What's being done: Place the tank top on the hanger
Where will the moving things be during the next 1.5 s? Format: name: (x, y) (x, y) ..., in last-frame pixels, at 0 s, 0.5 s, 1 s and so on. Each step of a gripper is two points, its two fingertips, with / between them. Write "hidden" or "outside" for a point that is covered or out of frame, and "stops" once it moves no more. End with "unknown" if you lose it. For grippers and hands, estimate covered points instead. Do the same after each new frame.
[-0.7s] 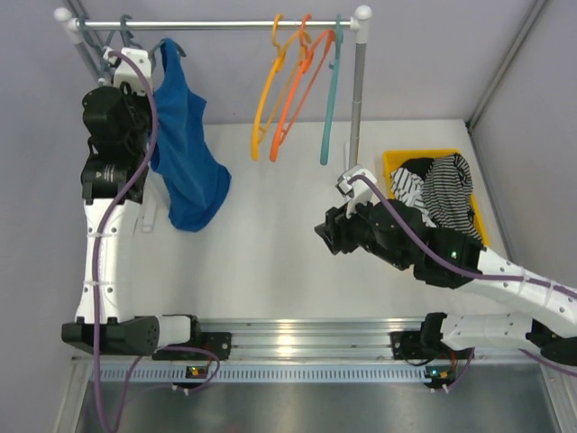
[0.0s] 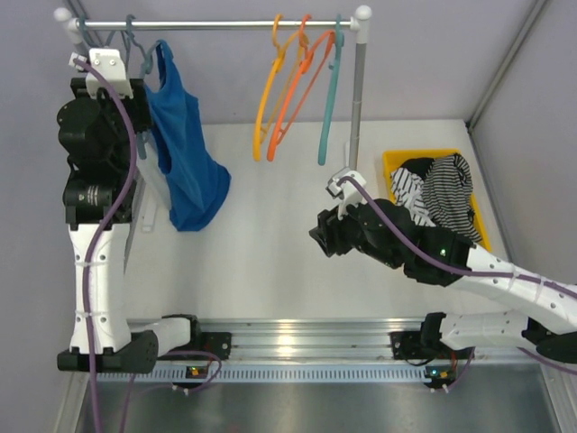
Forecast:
robot's left gripper: (107, 93)/(137, 93) (144, 100)/(173, 100) (211, 173)/(232, 175) (256, 240)/(275, 246)
robot's right gripper: (311, 230)/(325, 219) (313, 230)/(328, 220) (337, 234)/(354, 225) (363, 250)/(382, 246)

